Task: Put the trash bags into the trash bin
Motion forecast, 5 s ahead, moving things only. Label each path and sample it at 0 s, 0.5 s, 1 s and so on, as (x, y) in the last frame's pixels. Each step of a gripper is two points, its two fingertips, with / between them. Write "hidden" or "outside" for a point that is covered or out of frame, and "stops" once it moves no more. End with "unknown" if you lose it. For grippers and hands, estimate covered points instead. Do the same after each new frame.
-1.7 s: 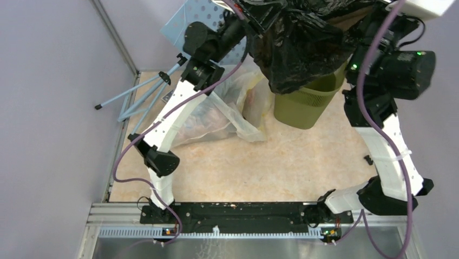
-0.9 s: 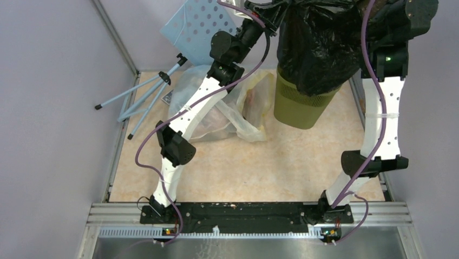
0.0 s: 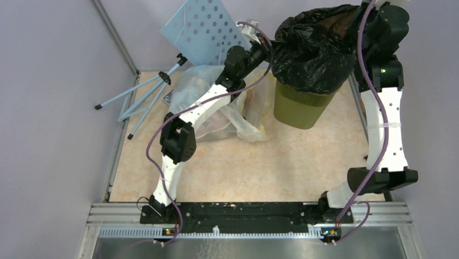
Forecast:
black trash bag: (317, 49) (310, 58) (310, 60) (317, 54) (323, 49) (318, 53) (317, 55) (320, 52) (321, 50) (314, 55) (309, 62)
robot's left gripper: (288, 42)/(288, 42) (291, 51)/(291, 51) (290, 51)/(290, 51) (295, 33)/(295, 33) (293, 38)/(293, 38) (292, 34)/(292, 34) (293, 39)/(293, 39) (293, 39)/(293, 39) (294, 38)/(294, 38) (295, 46)/(295, 46) (293, 62)/(293, 62)
robot's right gripper: (358, 8)/(358, 8) (323, 50)/(323, 50) (304, 76)/(305, 76) (320, 45)/(320, 45) (368, 18)/(368, 18) (360, 37)/(382, 45) (302, 80)/(321, 79) (297, 84)/(308, 84) (307, 76)/(310, 76) (313, 80)/(322, 81) (309, 75)/(325, 75)

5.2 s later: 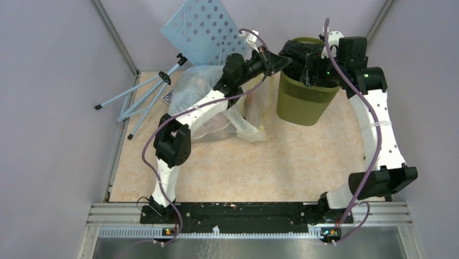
black trash bag: (308, 64) (310, 68) (312, 86) (290, 103) (283, 102) (280, 101) (281, 101) (284, 98) (285, 98) (285, 100) (285, 102)
olive green trash bin: (310, 81) (310, 87) (314, 108) (291, 118) (287, 117) stops
robot's left gripper: (292, 59)/(292, 59) (289, 55)/(289, 55) (283, 57)/(283, 57) (268, 64)/(268, 64) (256, 66)/(256, 66) (253, 69)/(253, 69) (250, 72)/(250, 72) (243, 80)/(243, 80) (243, 83)/(243, 83) (244, 86)/(244, 86) (244, 101)/(244, 101)
robot's right gripper: (301, 79)/(317, 77) (297, 87)/(301, 86) (290, 96)/(290, 96) (266, 113)/(267, 113) (261, 106)/(276, 100) (290, 101)/(312, 95) (300, 99)/(311, 96) (324, 76)/(324, 76) (319, 72)/(319, 72) (314, 69)/(318, 69) (315, 82)/(325, 84)

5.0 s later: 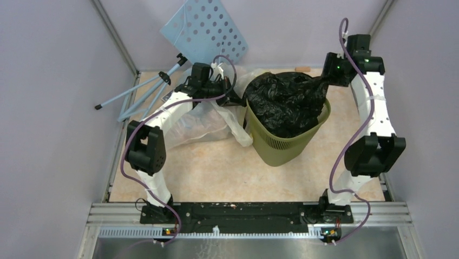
robot's left gripper: (243, 103)/(243, 103) (244, 104)/(244, 104) (246, 108)/(246, 108) (235, 103)/(244, 100) (231, 83)/(242, 82) (267, 76)/(277, 77) (282, 90)/(297, 87) (282, 92)/(297, 90) (287, 95)/(287, 95) (272, 95)/(272, 95) (266, 122)/(266, 122)
robot's right gripper: (319, 81)/(330, 83) (320, 88)/(333, 92) (321, 94)/(336, 101) (339, 79)/(360, 89) (338, 81)/(354, 87) (330, 97)/(339, 100) (329, 94)/(338, 98) (329, 94)/(338, 98) (329, 93)/(338, 97) (330, 102)/(332, 103) (330, 109)/(331, 110)

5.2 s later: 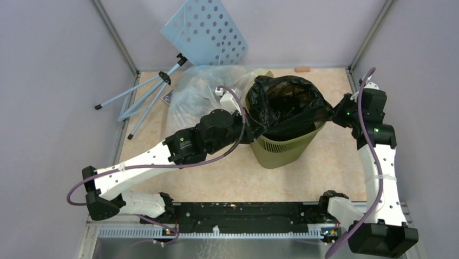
black trash bag: (289, 107) (291, 110) (293, 113) (292, 113) (289, 113) (288, 114) (288, 114) (288, 114) (286, 113) (284, 112) (281, 112)
robot's left gripper: (266, 128)/(266, 128) (269, 145)/(269, 145) (268, 145)/(268, 145) (255, 149)/(255, 149) (243, 141)/(245, 140) (237, 139)/(240, 139) (231, 105)/(250, 113) (252, 95)/(267, 102) (250, 91)/(250, 91) (236, 94)/(236, 94) (236, 103)/(236, 103)
robot's right gripper: (329, 112)/(330, 112) (328, 115)/(328, 115) (333, 118)/(333, 118) (328, 125)/(329, 126) (331, 108)/(343, 115) (324, 102)/(335, 106) (321, 105)/(332, 109) (322, 107)/(331, 110) (322, 108)/(329, 110) stops

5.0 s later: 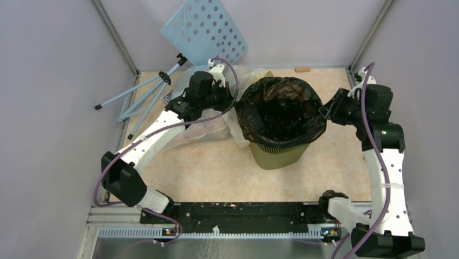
robot's left gripper: (236, 102)/(236, 102) (239, 114)/(239, 114) (239, 113)/(239, 113) (230, 115)/(234, 115) (232, 131)/(235, 126) (235, 127)/(234, 119) (239, 127)/(238, 118) (245, 119)/(244, 117) (245, 116)/(245, 116) (242, 121)/(242, 121) (234, 118)/(237, 115)
robot's right gripper: (320, 109)/(326, 111) (328, 107)/(338, 111) (329, 119)/(336, 124) (323, 126)/(323, 126) (320, 128)/(321, 128) (319, 127)/(319, 127) (319, 126)/(319, 126) (318, 127)/(318, 127) (316, 132)/(316, 132) (313, 135)/(313, 136) (337, 113)/(347, 118)

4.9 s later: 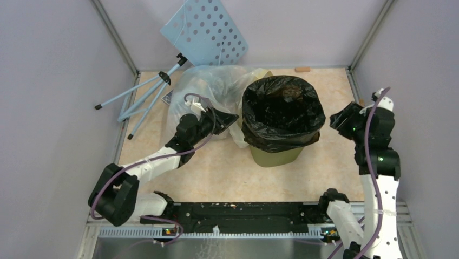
robot's left gripper: (235, 118)/(238, 116) (231, 120)/(239, 116) (247, 139)/(253, 143) (246, 141)/(255, 146) (239, 143)/(250, 146) (238, 140)/(249, 144) (236, 131)/(247, 135) (229, 123)/(240, 126) (228, 123)/(238, 125) (226, 130)/(238, 133) (219, 129)/(234, 133)
robot's right gripper: (333, 116)/(343, 122) (315, 95)/(315, 95) (281, 117)/(281, 117) (276, 130)/(276, 130) (274, 141)/(274, 140) (273, 148)/(273, 148) (272, 152)/(272, 152) (273, 152)/(273, 152) (273, 127)/(273, 127) (303, 97)/(318, 96) (315, 99)/(319, 99)

